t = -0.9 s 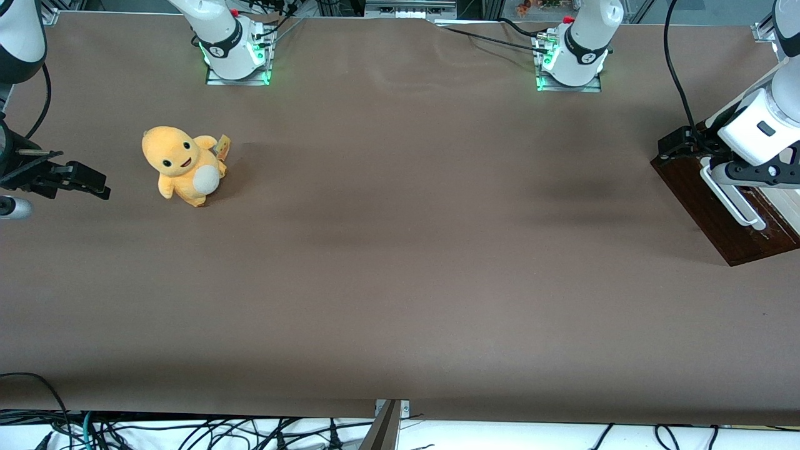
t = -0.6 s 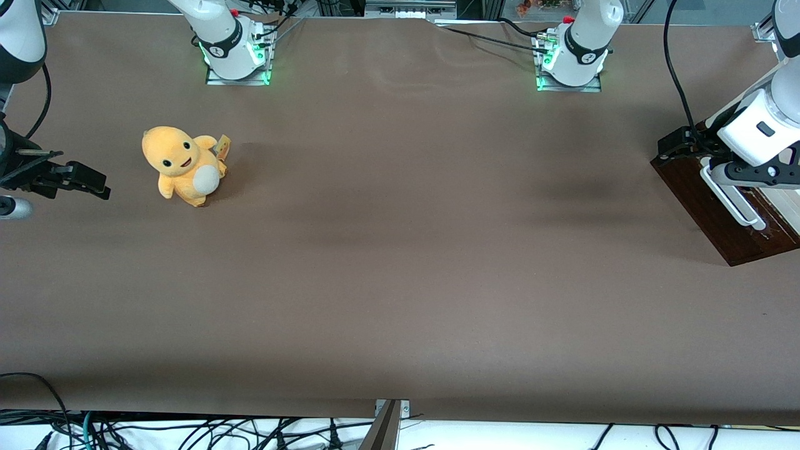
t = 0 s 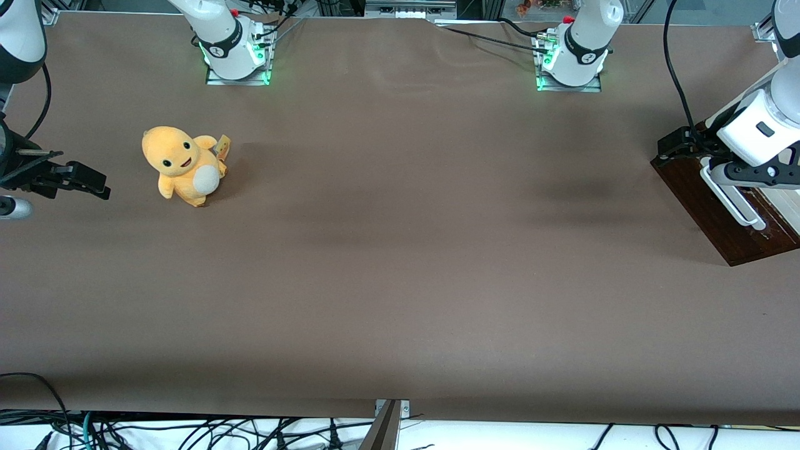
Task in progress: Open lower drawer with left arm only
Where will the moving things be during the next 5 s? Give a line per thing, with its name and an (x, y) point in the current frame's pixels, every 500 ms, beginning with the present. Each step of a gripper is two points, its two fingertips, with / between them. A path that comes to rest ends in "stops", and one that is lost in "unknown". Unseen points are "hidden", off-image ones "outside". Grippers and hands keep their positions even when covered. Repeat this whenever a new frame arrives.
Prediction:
gripper: (659, 161)/(708, 164) (659, 161)/(708, 164) (659, 161)/(708, 164) (659, 161)/(708, 164) (650, 164)/(696, 164) (649, 185)/(694, 178) (678, 186)/(724, 182) (697, 191)/(739, 193) (699, 194)/(736, 196) (720, 193)/(733, 193) (713, 197)/(725, 198)

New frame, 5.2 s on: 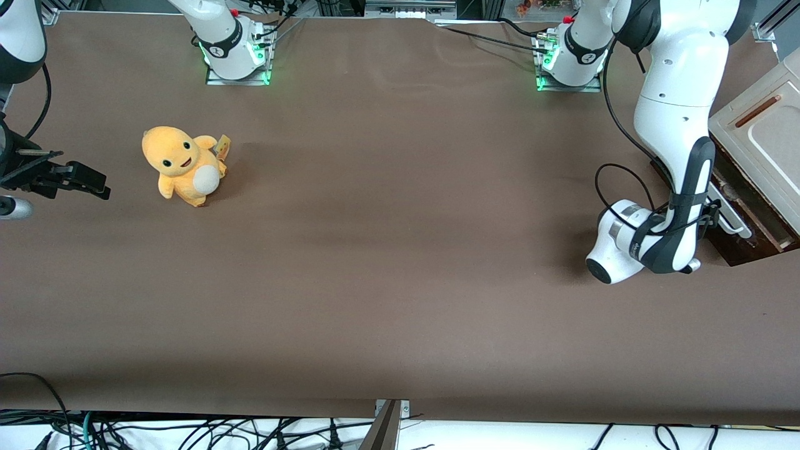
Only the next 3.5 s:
gripper: (707, 200)/(719, 201) (697, 205)/(709, 206) (692, 207)/(704, 208) (663, 214)/(698, 213) (626, 228)/(668, 219) (646, 245)/(684, 231) (682, 226)/(725, 225) (664, 167)/(713, 173)

